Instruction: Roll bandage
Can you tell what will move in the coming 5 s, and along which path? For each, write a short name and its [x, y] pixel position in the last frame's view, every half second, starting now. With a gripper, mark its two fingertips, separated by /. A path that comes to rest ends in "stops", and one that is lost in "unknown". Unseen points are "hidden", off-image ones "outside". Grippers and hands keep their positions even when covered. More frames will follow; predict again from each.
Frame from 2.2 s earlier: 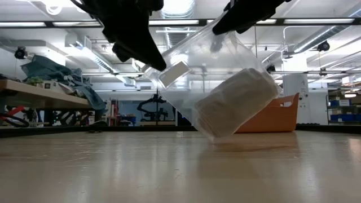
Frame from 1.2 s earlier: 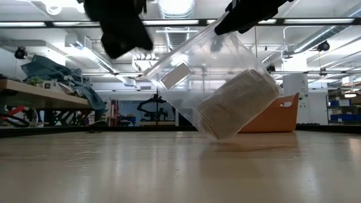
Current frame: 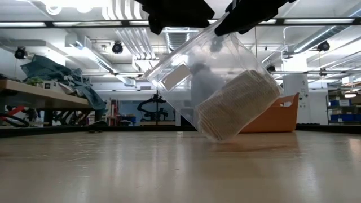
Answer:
clear zip bag: [214, 82] [215, 83] [216, 84] [217, 84] [217, 84] [216, 83] [216, 84] [217, 84] [217, 84] [218, 85] [220, 86]
robot's left gripper: [208, 24]/[213, 17] [213, 32]/[217, 25] [218, 32]/[221, 27] [220, 27]/[220, 27] [221, 25]/[221, 25] [223, 21]/[223, 21] [226, 13]/[227, 12] [222, 22]/[224, 18] [225, 19]/[226, 19] [222, 25]/[223, 24] [224, 31]/[224, 30]

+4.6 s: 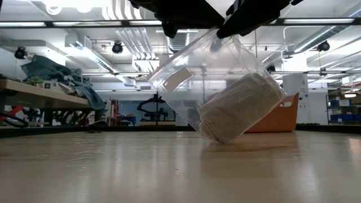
robot's left gripper: [222, 25]/[223, 24] [224, 30]/[224, 30] [220, 34]/[222, 31] [217, 40]/[218, 39] [213, 47]/[214, 47] [206, 57]/[207, 56] [197, 67]/[197, 67] [175, 84]/[175, 84] [143, 91]/[143, 91] [172, 20]/[172, 20] [200, 27]/[204, 22]

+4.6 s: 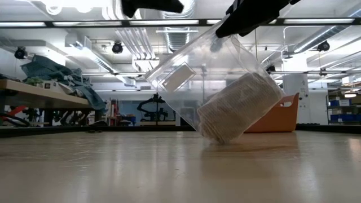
robot's left gripper: [182, 11]/[183, 11] [204, 20]/[209, 14] [214, 28]/[218, 23] [216, 31]/[220, 27] [219, 33]/[220, 32] [216, 37]/[216, 37] [213, 40]/[213, 40] [199, 47]/[200, 45] [192, 53]/[192, 53] [194, 51]/[194, 51] [173, 71]/[173, 71]

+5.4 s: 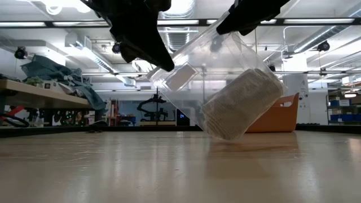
clear zip bag: [218, 82] [219, 82] [219, 82] [221, 83] [221, 84] [222, 84] [222, 84] [221, 84] [221, 83] [222, 84] [226, 87]
robot's left gripper: [170, 70]/[171, 70] [162, 76]/[162, 76] [155, 79]/[155, 78] [138, 71]/[138, 69] [191, 12]/[191, 12] [213, 16]/[216, 10] [216, 27]/[220, 24] [221, 23]/[224, 18] [221, 26]/[223, 22] [221, 26]/[223, 23] [224, 35]/[226, 33]

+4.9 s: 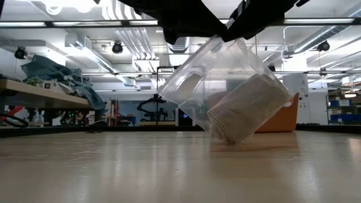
clear zip bag: [226, 87] [225, 87] [224, 87] [223, 86] [222, 85] [221, 85] [215, 83] [203, 78] [189, 79] [200, 71] [201, 67]
beige rolled bandage: [248, 108] [248, 108] [247, 108] [247, 107] [246, 107] [245, 107] [232, 107] [203, 105] [185, 102] [199, 96] [199, 91]
robot's left gripper: [224, 36]/[225, 34] [225, 32]/[226, 31] [223, 34]/[223, 33] [217, 44]/[218, 43] [210, 53]/[210, 53] [180, 82]/[180, 82] [162, 91]/[162, 91] [163, 59]/[163, 59] [163, 46]/[163, 46] [165, 34]/[165, 34] [167, 29]/[167, 29]
robot's right gripper: [225, 37]/[225, 37] [224, 36]/[224, 36] [223, 36]/[223, 36] [222, 35]/[222, 35] [223, 35]/[223, 35] [223, 35]/[223, 35] [223, 35]/[223, 35] [226, 29]/[223, 33] outside/[208, 5] [185, 6]/[181, 16] outside/[171, 9]

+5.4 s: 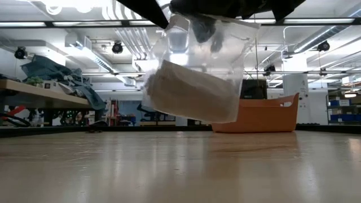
clear zip bag: [198, 67] [204, 67] [201, 68] [220, 62] [221, 54] [218, 47] [205, 58] [203, 62] [201, 69] [202, 75] [203, 81]
beige rolled bandage: [192, 92] [201, 94] [196, 92] [212, 86] [212, 77] [208, 67] [187, 80] [185, 85] [182, 92] [184, 99] [187, 106]
robot's left gripper: [167, 27]/[167, 27] [159, 28]/[159, 28] [151, 34]/[151, 34] [181, 8]/[183, 5] [192, 5]/outside [198, 3]/outside [200, 6]/[200, 6] [197, 3]/[197, 3] [194, 12]/[194, 12] [193, 13]/[193, 13] [191, 17]/[191, 17]
robot's right gripper: [175, 5]/[174, 7] [180, 8]/[179, 9] [185, 12]/[185, 13] [206, 9]/[206, 9] outside outside outside [224, 15]/[218, 23] [227, 30]/[224, 34] [237, 54]/[236, 56] [252, 71]/[252, 71]

